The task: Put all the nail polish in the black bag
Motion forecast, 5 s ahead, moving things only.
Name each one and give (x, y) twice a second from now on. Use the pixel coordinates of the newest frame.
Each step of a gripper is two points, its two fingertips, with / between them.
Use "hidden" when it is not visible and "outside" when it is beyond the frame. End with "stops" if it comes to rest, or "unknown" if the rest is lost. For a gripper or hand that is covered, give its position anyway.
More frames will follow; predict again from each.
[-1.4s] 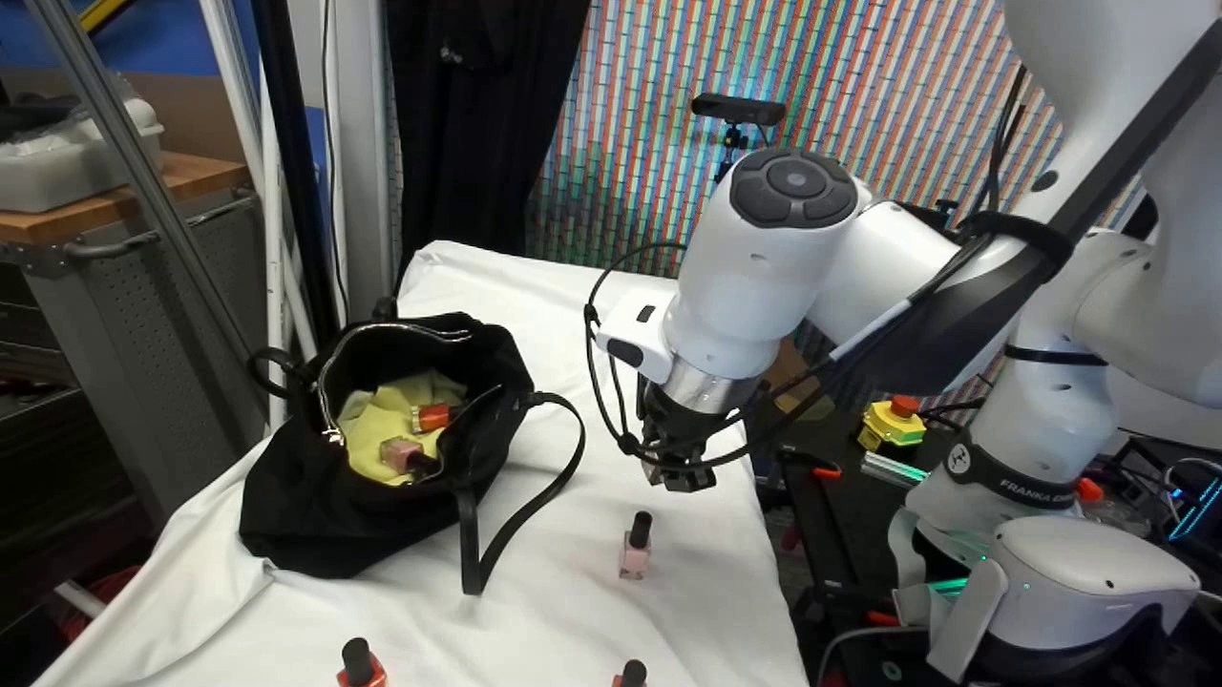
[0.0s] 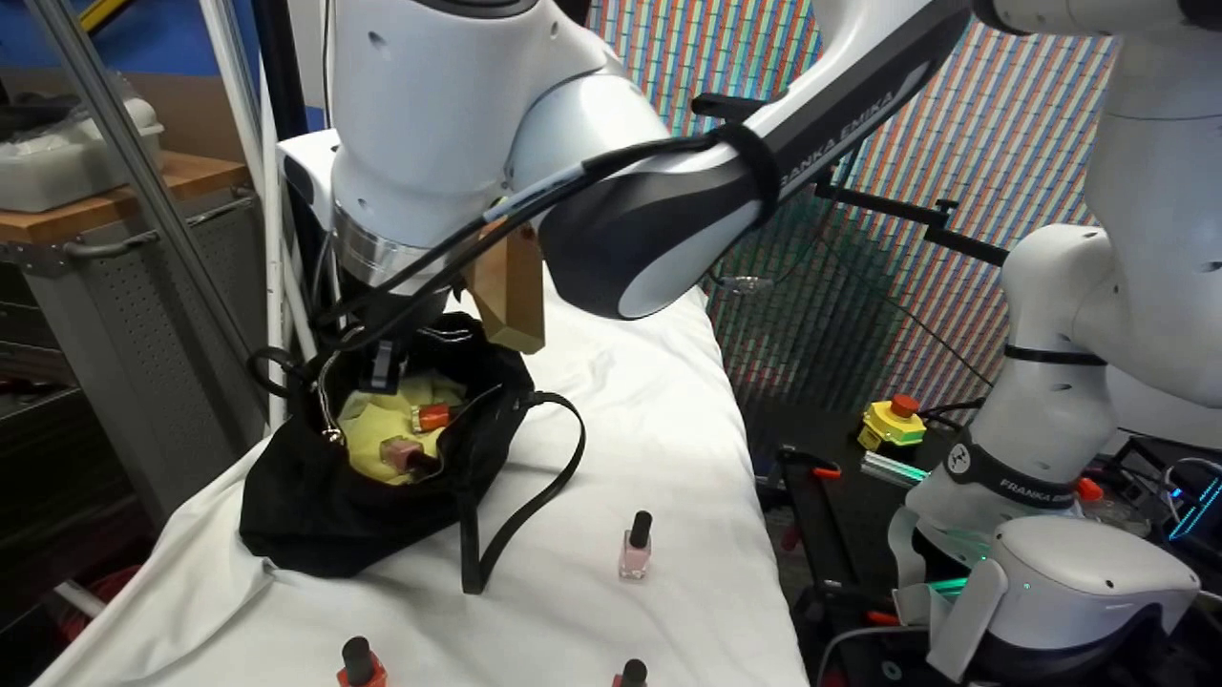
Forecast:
peach nail polish bottle: (389, 368) (395, 388) (400, 408) (405, 424) stops
gripper: (380, 353)/(375, 387) (338, 359)/(331, 393) (327, 344)/(317, 397) (336, 325)/(322, 403) (405, 346)/(391, 439) (566, 387)/(567, 483) (647, 416)/(658, 502) (654, 455)/(671, 535) (655, 479)/(675, 555) (653, 498)/(677, 573) (648, 514)/(672, 589)

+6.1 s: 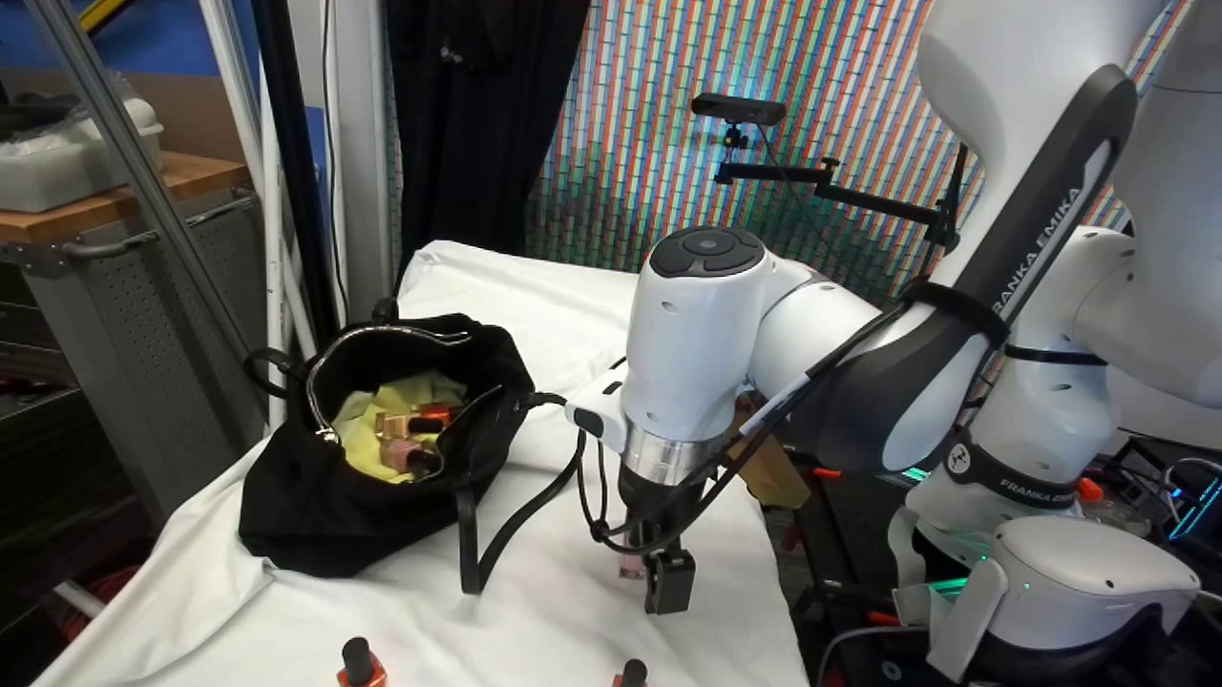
light pink nail polish bottle: (636, 548) (636, 548) (635, 546) (629, 533) (605, 477) (519, 406) (450, 384) (387, 376) (335, 371) (354, 395) (372, 418)
gripper: (633, 529)/(654, 605) (633, 540)/(649, 594) (631, 544)/(641, 577) (628, 537)/(637, 570) (607, 476)/(612, 512) (529, 401)/(526, 436) (429, 377)/(419, 410) (365, 380)/(352, 413) (351, 354)/(335, 388) (354, 328)/(325, 396) (356, 334)/(324, 412)

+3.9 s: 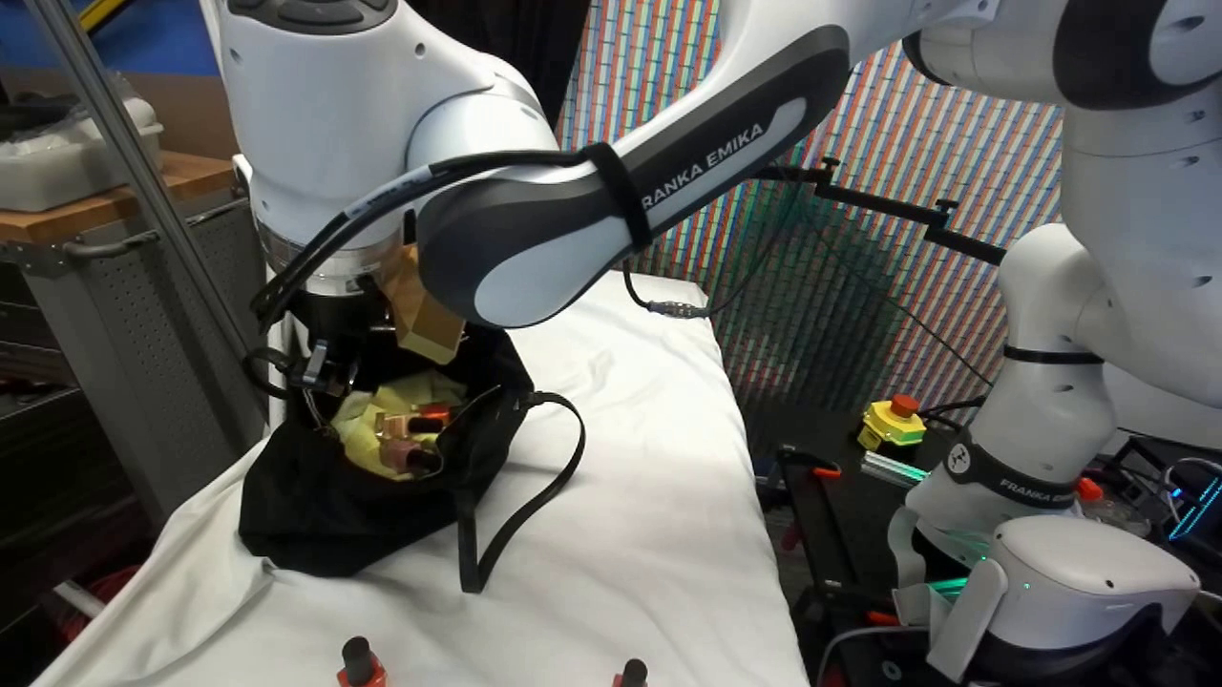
light pink nail polish bottle: (332, 368) (351, 392) (370, 415) (380, 427) hidden (380, 427) stops
gripper: (351, 358)/(337, 389) (353, 331)/(325, 395) (355, 331)/(324, 408) (401, 376)/(366, 470) (484, 474)/(463, 589) (550, 563)/outside (589, 595)/outside (609, 611)/outside (621, 623)/outside (618, 630)/outside (618, 643)/outside

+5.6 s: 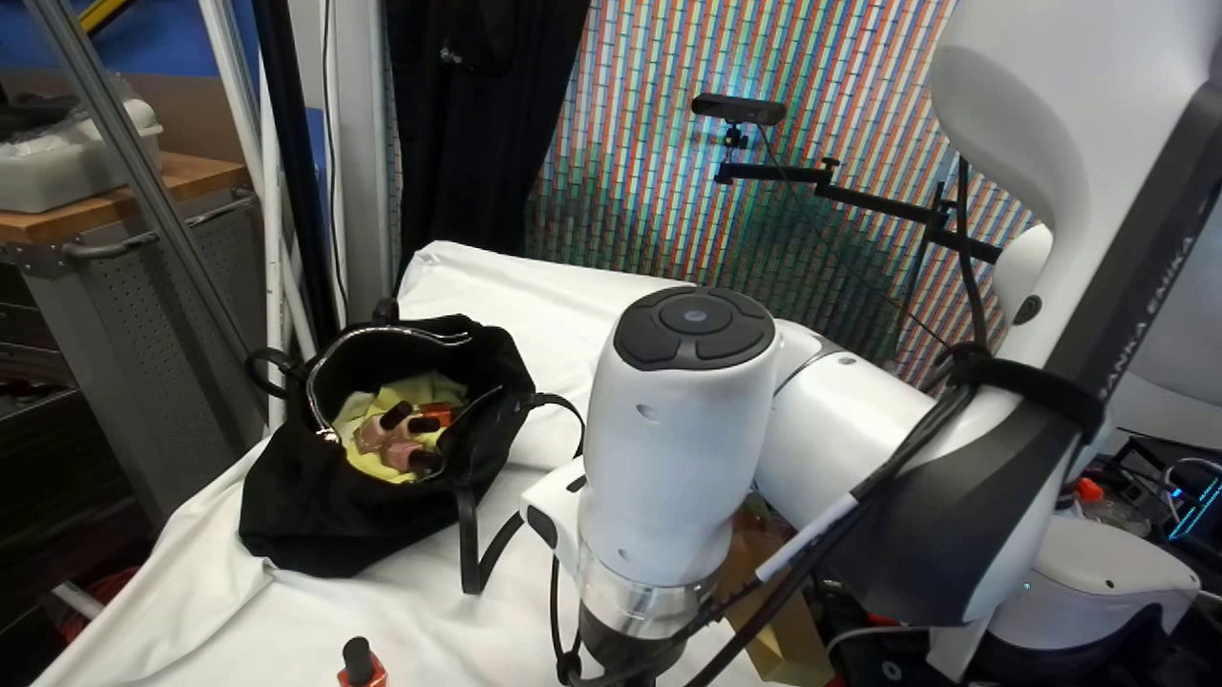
red nail polish bottle: hidden hidden hidden (601, 620) (527, 479) (457, 379) (405, 356) (412, 389) (437, 414) stops
gripper: (611, 651)/outside (615, 660)/outside (620, 681)/outside (605, 615)/(607, 659) (539, 470)/(534, 506) (461, 349)/(449, 379) (429, 338)/(416, 365) (417, 321)/(388, 373) (423, 329)/(391, 393) (461, 333)/(436, 403) (557, 355)/(544, 429)

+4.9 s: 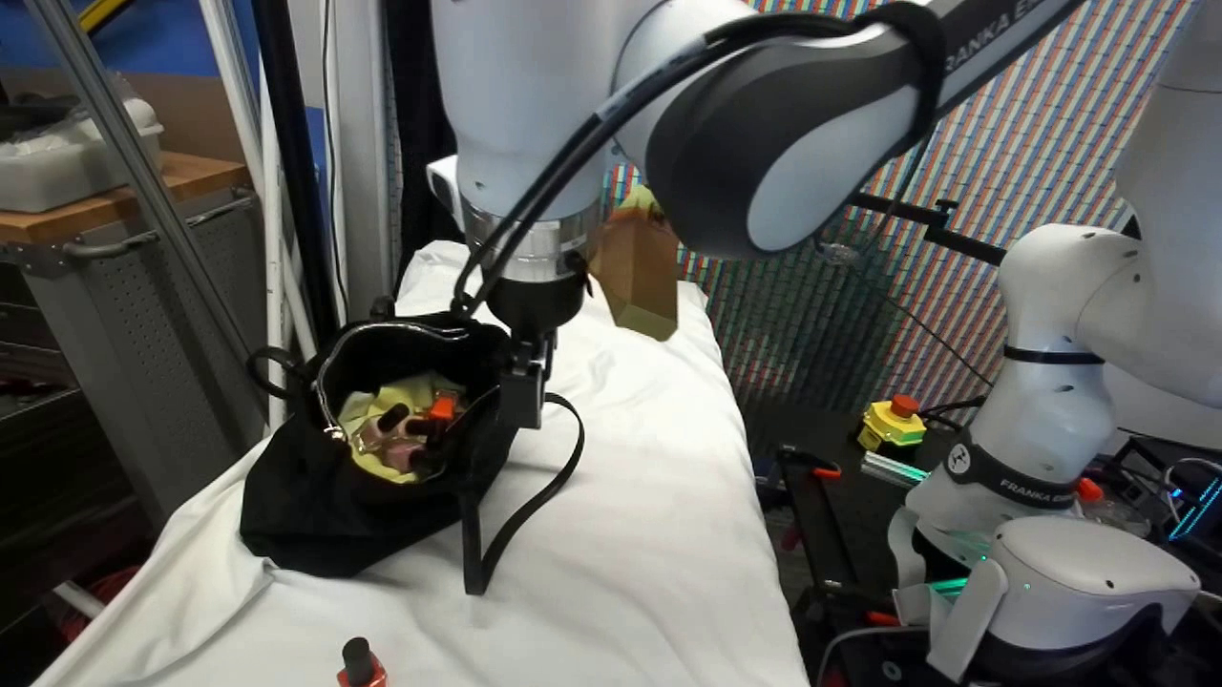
gripper: (542, 346)/(527, 419) (650, 430)/(659, 511) (698, 526)/(729, 618) (681, 599)/outside (633, 630)/outside (630, 675)/outside outside outside outside outside outside

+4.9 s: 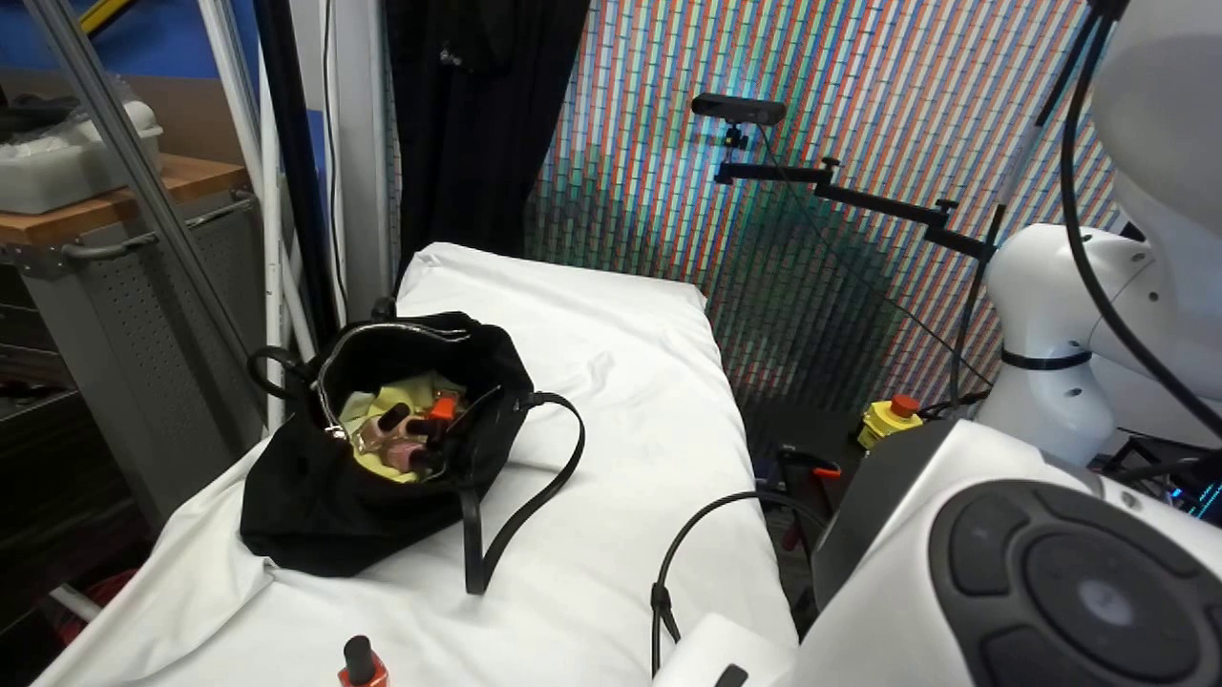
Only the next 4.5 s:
coral nail polish bottle: hidden hidden hidden hidden hidden hidden (487, 532) (431, 425) (408, 397) (402, 409)
gripper: outside outside outside outside outside (584, 649)/outside (504, 517)/(489, 556) (453, 417)/(433, 446) (420, 364)/(399, 387) (403, 348)/(378, 374)

